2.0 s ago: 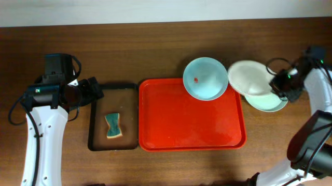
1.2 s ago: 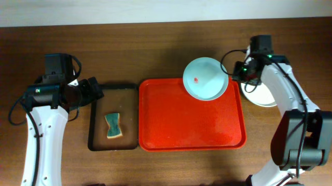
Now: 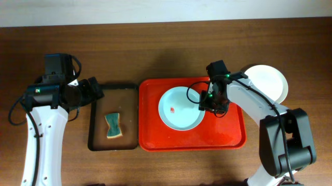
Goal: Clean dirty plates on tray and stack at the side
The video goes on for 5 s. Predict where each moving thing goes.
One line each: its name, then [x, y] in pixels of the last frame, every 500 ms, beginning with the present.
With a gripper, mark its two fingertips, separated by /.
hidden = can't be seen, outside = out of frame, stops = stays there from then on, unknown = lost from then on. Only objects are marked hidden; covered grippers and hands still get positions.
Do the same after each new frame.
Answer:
green and yellow sponge: [114, 126] [114, 126] [114, 126] [114, 126] [114, 126] [114, 126] [114, 126] [114, 126] [114, 126] [114, 126] [112, 107]
robot's left gripper: [71, 103]/[97, 91] [71, 103]/[97, 91] [71, 103]/[97, 91] [71, 103]/[97, 91] [71, 103]/[97, 91] [88, 108]/[106, 99] [111, 119]/[122, 116] [111, 125]/[117, 123] [111, 122]/[121, 120] [112, 126]/[118, 125] [111, 101]/[111, 101]
robot's right gripper: [199, 109]/[210, 111] [196, 104]/[207, 104] [194, 104]/[218, 103] [202, 105]/[206, 105] [199, 113]/[199, 113] stops

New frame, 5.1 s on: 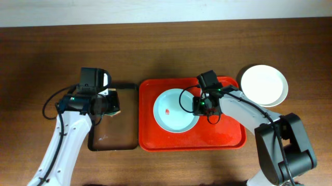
light blue plate: [176, 111] [176, 111] [175, 112] [172, 113] [165, 115] stops
green and yellow sponge: [112, 103] [123, 112] [128, 99] [157, 101] [160, 101] [161, 105] [159, 108] [155, 112] stops
robot's left gripper: [111, 102]/[111, 102] [124, 112]/[124, 112] [129, 97]/[129, 97] [158, 100]/[158, 100] [162, 98]/[162, 98] [163, 105]/[163, 105] [156, 110]/[156, 110] [156, 96]/[156, 96] [164, 114]/[164, 114] [157, 114]/[157, 114] [156, 113]/[156, 113]
robot's right gripper: [198, 111]/[199, 111] [198, 112]/[198, 112] [196, 115]/[196, 115] [195, 115]/[195, 115] [187, 117]/[188, 117] stops

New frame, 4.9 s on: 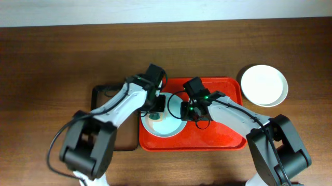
light blue plate: [164, 115] [164, 115] [164, 115] [164, 115] [164, 115] [165, 115] [165, 115] [145, 100] [121, 94] [119, 95] [118, 96]
green and yellow sponge: [155, 112] [152, 114] [135, 116] [118, 120] [117, 125] [117, 125] [117, 125] [117, 125] [117, 125] hidden hidden
robot's left gripper: [157, 110]/[157, 110] [158, 107]/[158, 107] [157, 105]/[157, 105] [112, 124]/[122, 123] [62, 109]/[87, 92] stops
robot's right gripper: [186, 116]/[186, 116] [186, 116]/[186, 116] [186, 116]/[186, 116] [186, 116]/[186, 116] [182, 114]/[191, 115] [187, 115]/[187, 115] [187, 115]/[187, 115] [181, 83]/[182, 83] [146, 88]/[146, 88] [133, 94]/[133, 94] [132, 95]/[132, 95]

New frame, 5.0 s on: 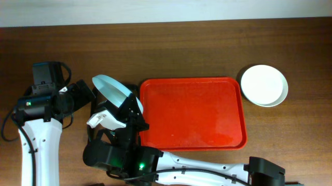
light blue plate: [118, 96] [169, 79] [270, 84] [264, 84] stops
robot's left gripper: [62, 109]/[87, 92] [62, 109]/[87, 92] [62, 109]/[87, 92] [62, 109]/[87, 92] [62, 109]/[87, 92] [62, 109]/[87, 92] [62, 109]/[87, 93] [62, 109]/[87, 93] [62, 109]/[87, 93] [62, 109]/[87, 93] [66, 109]/[95, 94]
robot's right gripper: [132, 95]/[132, 95] [164, 83]/[164, 83] [293, 95]/[293, 95] [266, 96]/[282, 109] [219, 99]/[242, 102] [225, 88]/[250, 90] [258, 123]/[295, 116] [232, 109]/[261, 103] [223, 117]/[250, 110] stops

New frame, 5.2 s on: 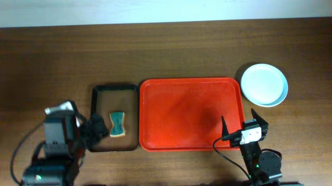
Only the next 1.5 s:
robot's left gripper: [73, 130]/[101, 116] [63, 111]/[89, 111] [84, 119]/[110, 116] [87, 117]/[114, 116]

